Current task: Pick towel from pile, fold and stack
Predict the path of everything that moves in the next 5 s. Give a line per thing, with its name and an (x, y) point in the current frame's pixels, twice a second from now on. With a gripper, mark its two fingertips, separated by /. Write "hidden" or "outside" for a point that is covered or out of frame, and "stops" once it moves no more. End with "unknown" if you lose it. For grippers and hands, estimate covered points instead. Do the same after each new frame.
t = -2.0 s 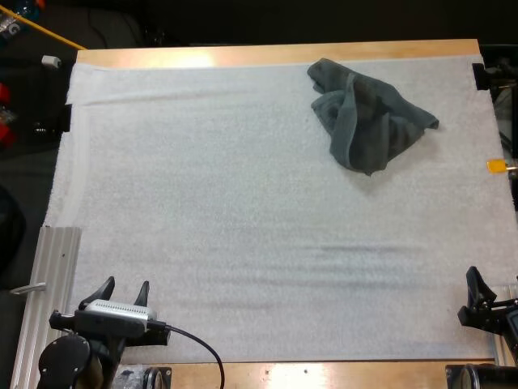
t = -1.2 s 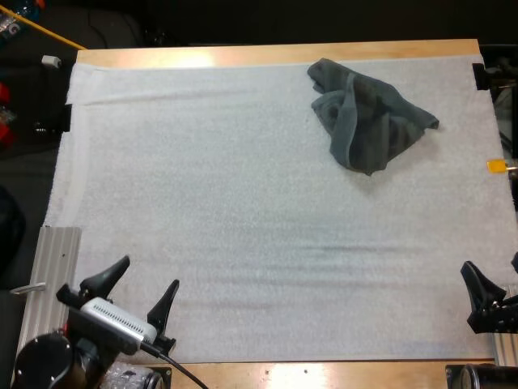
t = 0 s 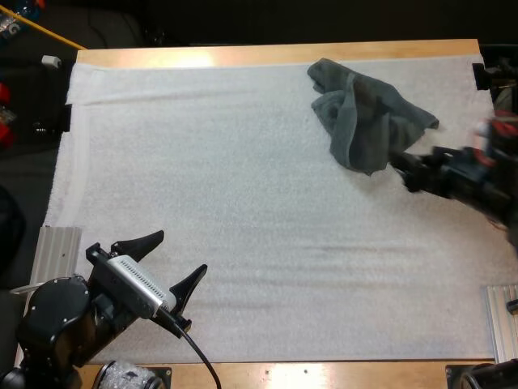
dark gray towel: (364, 128) (364, 128) (364, 128) (363, 128) (358, 130) (330, 169) (261, 217) (269, 256) (275, 237) (283, 231) (286, 229)
robot's left gripper: (164, 240)/(202, 267) (164, 241)/(202, 267) (168, 245)/(205, 269) (169, 245)/(205, 269) (169, 245)/(205, 270) (169, 245)/(205, 270) (169, 245)/(205, 270) (169, 245)/(205, 270) (169, 254)/(205, 277) (169, 254)/(205, 277) (189, 268)/(221, 287)
robot's right gripper: (392, 158)/(432, 142) (350, 143)/(386, 138) (339, 128)/(364, 128) (348, 130)/(349, 130) (353, 87)/(353, 86) (332, 119)/(332, 119) (265, 166)/(266, 166) (314, 230)/(314, 230) (340, 178)/(343, 177) (347, 201)/(385, 185) (379, 214)/(419, 196)

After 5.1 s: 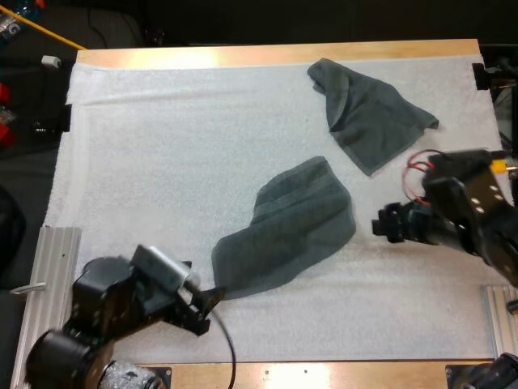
dark gray towel: (286, 229) (286, 229) (286, 229) (286, 229) (283, 225) (274, 221) (265, 224) (266, 224) (266, 224) (266, 224) (265, 220)
robot's left gripper: (194, 269)/(225, 286) (213, 277)/(244, 282) (213, 280)/(244, 282) (224, 282)/(245, 282) (219, 266)/(219, 266) (183, 240)/(183, 240) (192, 242)/(192, 242) (201, 244)/(201, 244) (207, 245)/(207, 245) (213, 246)/(213, 246) (220, 244)/(220, 244)
robot's right gripper: (385, 217)/(426, 199) (393, 226)/(434, 209) (397, 234)/(439, 216) (396, 239)/(437, 222) (395, 240)/(436, 223) (365, 249)/(399, 236) (342, 254)/(367, 244) (326, 247)/(344, 242) (304, 258)/(322, 255) (298, 244)/(306, 244) (288, 211)/(288, 211)

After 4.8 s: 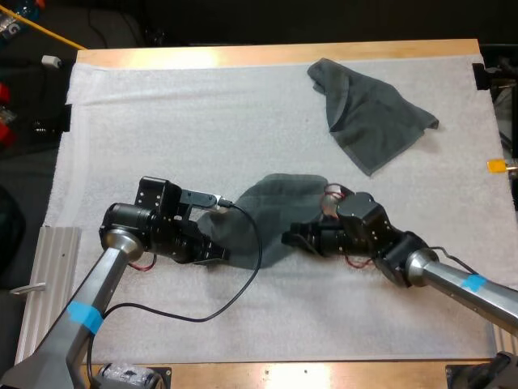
dark gray towel: (265, 222) (264, 216) (267, 222) (270, 227) (267, 224) (261, 219) (265, 222) (270, 224) (276, 224) stops
robot's left gripper: (220, 247)/(220, 247) (220, 241)/(220, 241) (220, 243)/(220, 243) (221, 243)/(221, 243) (220, 247)/(220, 247) (221, 248)/(221, 248) (220, 252)/(220, 252) (218, 249)/(218, 249) (216, 224)/(216, 224) (216, 218)/(216, 218) (215, 225)/(215, 225)
robot's right gripper: (289, 230)/(289, 230) (294, 202)/(304, 201) (320, 254)/(350, 245) (308, 258)/(329, 253) (294, 226)/(295, 226) (284, 203)/(302, 209) (269, 193)/(287, 200) (287, 198)/(305, 201) (317, 250)/(344, 244) (315, 265)/(332, 261) (297, 242)/(303, 242)

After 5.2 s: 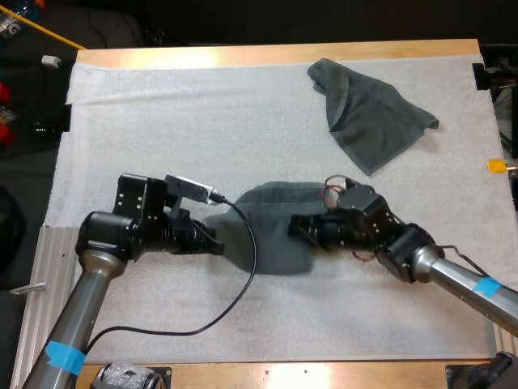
dark gray towel: (274, 227) (269, 233) (269, 233) (267, 230) (263, 221) (265, 224) (268, 236) (271, 248) (274, 239) stops
robot's left gripper: (216, 230)/(216, 230) (215, 247)/(215, 247) (220, 247)/(220, 247) (220, 247)/(220, 247) (219, 250)/(219, 250) (220, 250)/(220, 250) (222, 250)/(222, 250) (225, 252)/(225, 252) (225, 255)/(225, 255) (225, 254)/(225, 254) (214, 252)/(221, 253)
robot's right gripper: (295, 222)/(296, 222) (310, 232)/(319, 232) (310, 245)/(332, 245) (295, 223)/(297, 223) (303, 186)/(321, 191) (302, 223)/(317, 225) (304, 236)/(304, 236) (320, 224)/(320, 224) (310, 197)/(339, 202) (354, 270)/(390, 261) (355, 266)/(374, 260)

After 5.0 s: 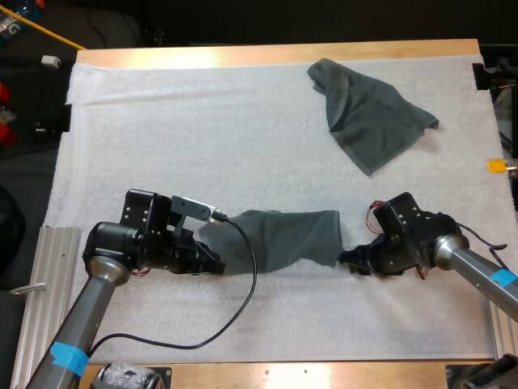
dark gray towel: (271, 241) (271, 241) (270, 241) (288, 219) (330, 187) (337, 206) (304, 238) (291, 244) stops
robot's left gripper: (214, 252)/(221, 253) (194, 228)/(225, 234) (191, 247)/(221, 254) (190, 255)/(219, 263) (198, 259)/(226, 267) (199, 259)/(226, 267) (199, 262)/(226, 270) (194, 261)/(222, 269) (190, 255)/(219, 263) (192, 277)/(221, 282) (193, 284)/(222, 289)
robot's right gripper: (355, 266)/(374, 260) (342, 249)/(358, 244) (334, 251)/(348, 248) (337, 226)/(339, 225) (378, 140)/(381, 138) (282, 228)/(285, 226) (230, 253)/(251, 236) (285, 260)/(311, 239) (329, 278)/(357, 258) (338, 278)/(367, 269) (339, 269)/(355, 268)

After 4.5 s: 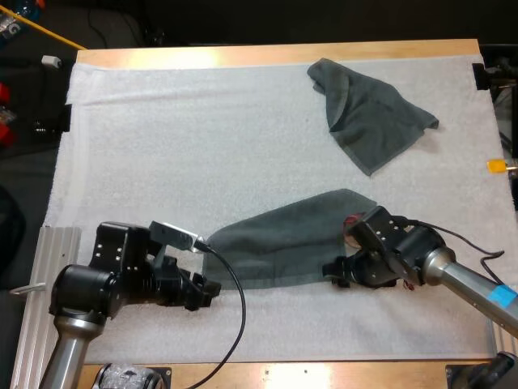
dark gray towel: (291, 244) (292, 244) (292, 244) (292, 245) (292, 245) (293, 246) (293, 246) (294, 246) (295, 245) (299, 248) (308, 254)
robot's left gripper: (192, 277)/(221, 282) (193, 284)/(222, 289) (195, 277)/(223, 283) (204, 274)/(232, 276) (211, 278)/(237, 277) (225, 279)/(229, 279) (229, 280)/(229, 279) (224, 285)/(247, 289) (237, 278)/(244, 280) (233, 274)/(235, 274) (231, 253)/(233, 254)
robot's right gripper: (338, 278)/(367, 269) (339, 269)/(355, 268) (345, 268)/(348, 268) (347, 263)/(349, 263) (346, 264)/(348, 263) (345, 265)/(347, 265) (338, 271)/(340, 270) (337, 271)/(339, 271) (337, 271)/(339, 271) (341, 260)/(343, 260) (369, 247)/(371, 246)

